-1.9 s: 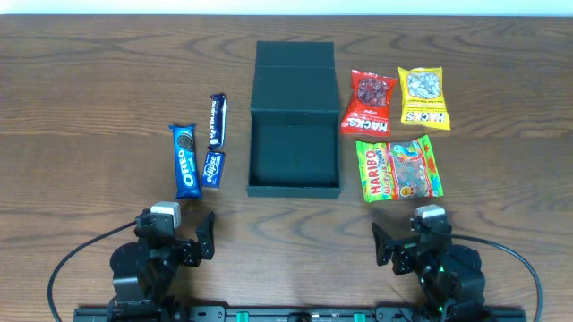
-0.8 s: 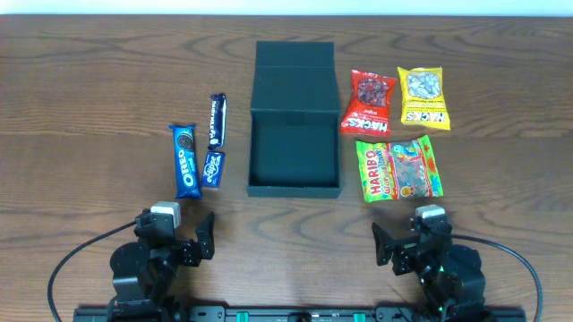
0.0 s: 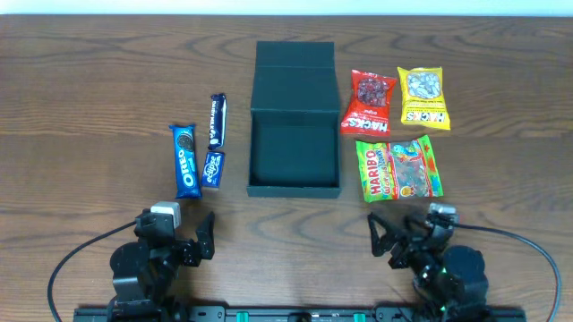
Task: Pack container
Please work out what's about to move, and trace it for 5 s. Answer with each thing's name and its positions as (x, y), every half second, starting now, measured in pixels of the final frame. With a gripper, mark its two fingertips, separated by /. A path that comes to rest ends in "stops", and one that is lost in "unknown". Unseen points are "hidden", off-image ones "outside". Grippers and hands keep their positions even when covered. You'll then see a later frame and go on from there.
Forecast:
green Haribo bag: (399, 169) (399, 169) (399, 169) (399, 169) (401, 169) (402, 169) (377, 162) (311, 144) (283, 147) (281, 154) (282, 156)
right gripper: (371, 215)/(415, 215) (377, 193)/(406, 194) (378, 149)/(418, 157) (374, 151)/(424, 160) (376, 156)/(419, 162) (380, 158)/(412, 161) (363, 157)/(385, 155) (314, 150)/(326, 140) (288, 156)/(299, 140) (288, 156)/(298, 136) (292, 161)/(293, 137)

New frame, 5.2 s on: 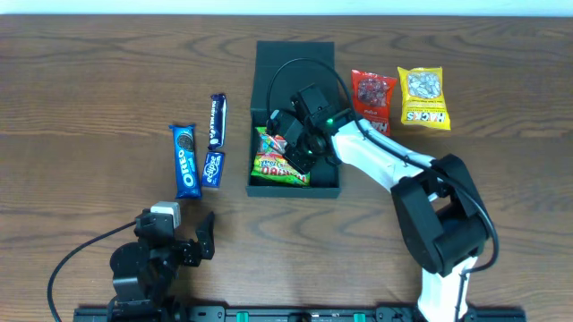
blue Oreo pack: (185, 161) (185, 161) (185, 161) (185, 161) (185, 161) (185, 161) (185, 161) (185, 161) (185, 161) (184, 163) (232, 150)
left gripper: (212, 213)/(146, 213) (212, 213)/(146, 213) (212, 213)/(146, 213) (210, 212)/(144, 212) (207, 200)/(137, 206) (199, 172)/(133, 174) (192, 143)/(130, 143) (197, 141)/(147, 141) (194, 144)/(159, 144) (191, 146)/(170, 146) (239, 134)/(222, 132)
right gripper: (294, 166)/(288, 141) (293, 161)/(288, 136) (300, 143)/(295, 120) (303, 156)/(295, 133) (303, 163)/(294, 138) (311, 155)/(301, 132) (319, 147)/(309, 127) (340, 143)/(330, 118) (342, 142)/(331, 117) (362, 134)/(353, 108) (395, 131)/(388, 102)

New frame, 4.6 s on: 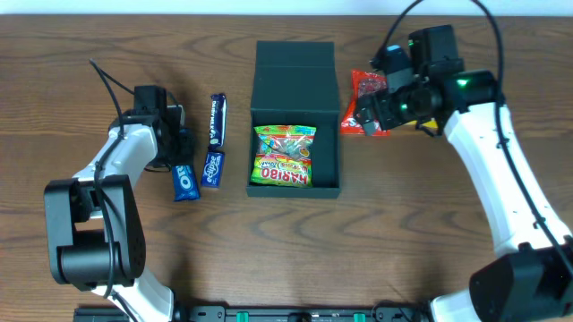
blue Oreo pack: (184, 164) (249, 145) (311, 129) (317, 140) (322, 152) stops
red Hacks bag: (369, 103) (369, 103) (369, 103) (369, 103) (369, 103) (369, 103) (369, 103) (367, 104) (363, 103) (361, 90) (345, 75)
left gripper: (190, 146)/(173, 146) (257, 130)/(239, 127) (321, 115)/(302, 111) (332, 125)/(302, 121) (343, 135)/(303, 131) (290, 109)/(237, 109) (232, 81)/(170, 87) (202, 74)/(139, 84) (166, 64)/(102, 78) (162, 60)/(99, 75) (153, 53)/(91, 70)
right gripper: (369, 131)/(360, 105) (404, 132)/(398, 100) (437, 133)/(434, 97) (442, 137)/(437, 99) (446, 141)/(441, 102) (417, 115)/(412, 81) (376, 99)/(372, 72) (360, 104)/(358, 80) (357, 104)/(355, 82) (360, 95)/(359, 77) (349, 82)/(349, 66)

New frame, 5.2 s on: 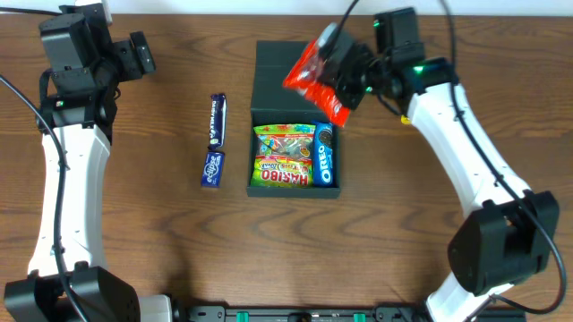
red Hacks bag: (321, 84) (302, 114) (292, 134) stops
yellow Hacks bag: (424, 98) (424, 98) (424, 98) (424, 98) (424, 98) (424, 98) (424, 98) (424, 98) (424, 95) (414, 74) (374, 71)
right gripper: (326, 88)/(329, 73) (306, 112)/(309, 99) (295, 132)/(298, 119) (290, 141)/(296, 120) (299, 107)/(307, 79) (381, 79)/(379, 48) (403, 92)/(403, 62) (405, 98)/(408, 72) (406, 100)/(410, 78) (403, 86)/(405, 66) (374, 85)/(375, 68)

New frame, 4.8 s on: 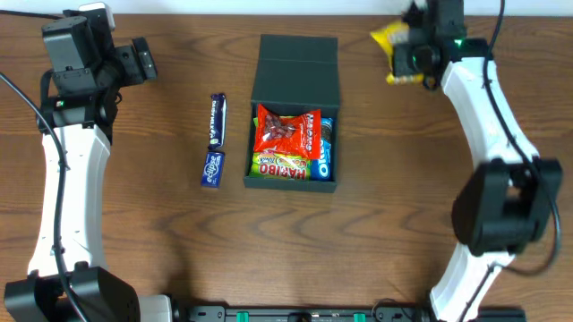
yellow Hacks bag: (402, 53) (343, 93) (284, 132) (282, 152) stops
left gripper: (149, 57)/(86, 73) (142, 56)/(80, 74) (135, 55)/(73, 74) (135, 55)/(73, 74) (135, 55)/(73, 74) (135, 55)/(73, 74) (135, 56)/(73, 74) (136, 59)/(74, 77) (137, 61)/(75, 79) (165, 75)/(107, 85) (211, 96)/(158, 93)
right gripper: (397, 70)/(397, 50) (347, 103)/(350, 88) (296, 137)/(302, 125) (291, 152)/(296, 140) (288, 159)/(293, 144) (284, 160)/(289, 140) (283, 140)/(289, 123) (275, 146)/(281, 129) (270, 135)/(277, 119) (299, 102)/(296, 84) (350, 61)/(332, 42)

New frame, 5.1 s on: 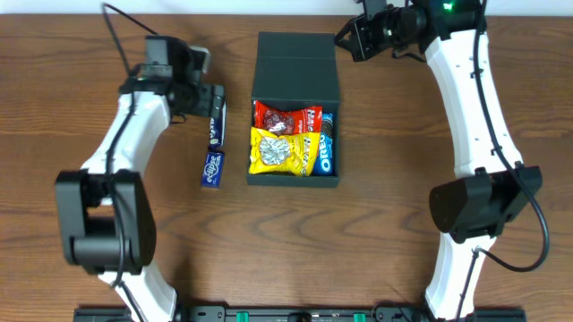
dark blue Dairy Milk bar: (217, 121) (217, 121) (217, 121) (215, 122) (243, 126) (278, 130) (313, 133) (322, 135) (324, 137) (326, 140) (328, 143)
left gripper: (220, 102)/(172, 97) (225, 111)/(197, 108) (225, 114)/(205, 111) (223, 115)/(209, 113) (251, 120)/(237, 118) (286, 127)/(272, 123) (322, 133)/(307, 129) (333, 133)/(313, 129) (338, 132)/(312, 128) (277, 114)/(248, 112) (216, 97)/(183, 96)
right gripper: (354, 60)/(336, 40) (348, 63)/(325, 45) (346, 63)/(322, 46) (355, 61)/(331, 43) (382, 52)/(359, 33) (412, 42)/(392, 22) (442, 32)/(424, 10) (449, 30)/(430, 8) stops

